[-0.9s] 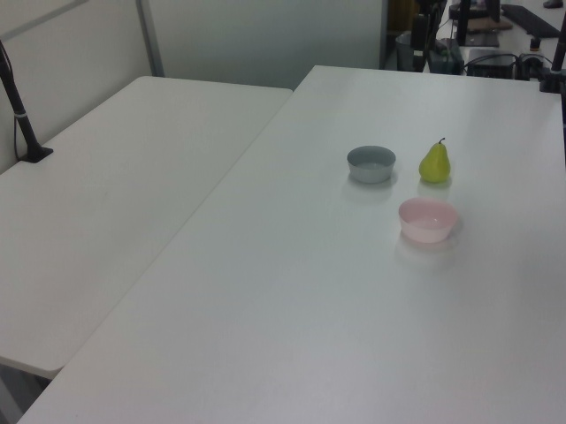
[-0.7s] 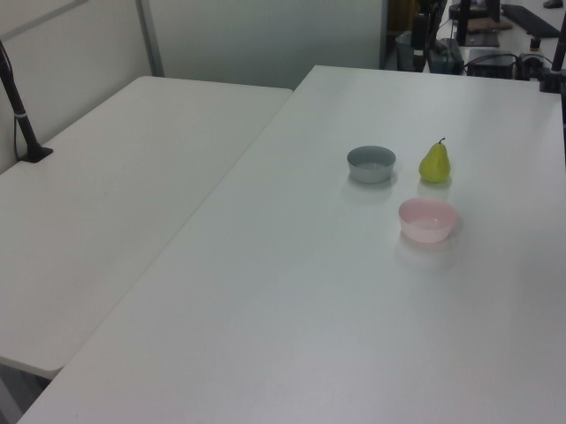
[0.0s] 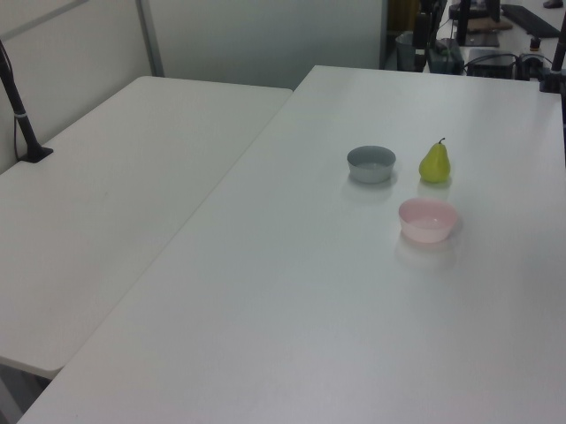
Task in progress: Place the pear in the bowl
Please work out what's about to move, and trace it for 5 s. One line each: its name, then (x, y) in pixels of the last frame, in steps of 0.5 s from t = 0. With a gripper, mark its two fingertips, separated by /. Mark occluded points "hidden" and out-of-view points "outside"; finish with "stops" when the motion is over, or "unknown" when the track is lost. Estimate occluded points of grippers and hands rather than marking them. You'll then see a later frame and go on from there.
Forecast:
green pear: (435, 165) (435, 165) (435, 165) (435, 165) (435, 165) (435, 165) (434, 162) (438, 134) (442, 100) (433, 117) (432, 155)
gripper: (429, 49)/(420, 66) (436, 54)/(435, 71) (450, 79)/(453, 94) (448, 114)/(451, 132) (440, 137)/(442, 156) (436, 156)/(439, 173) (434, 157)/(437, 173) (439, 131)/(441, 146) (445, 88)/(447, 101) (431, 110)/(431, 127) (437, 144)/(439, 162)

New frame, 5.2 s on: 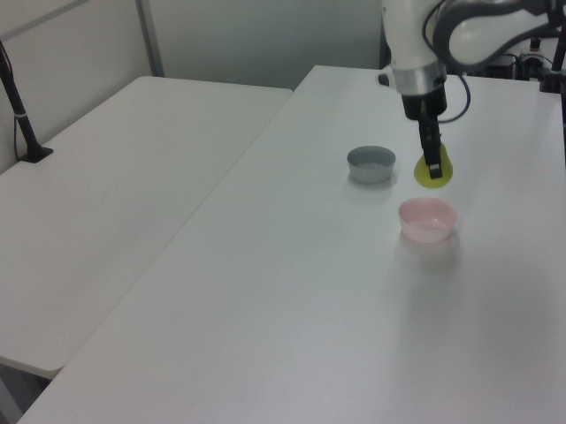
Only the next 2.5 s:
green pear: (433, 166) (429, 200) (423, 210) (425, 215) stops
gripper: (435, 156)/(437, 175) (428, 191)/(430, 211) (424, 199)/(425, 220) (423, 198)/(425, 223) (419, 174)/(420, 198) (425, 101)/(419, 121)

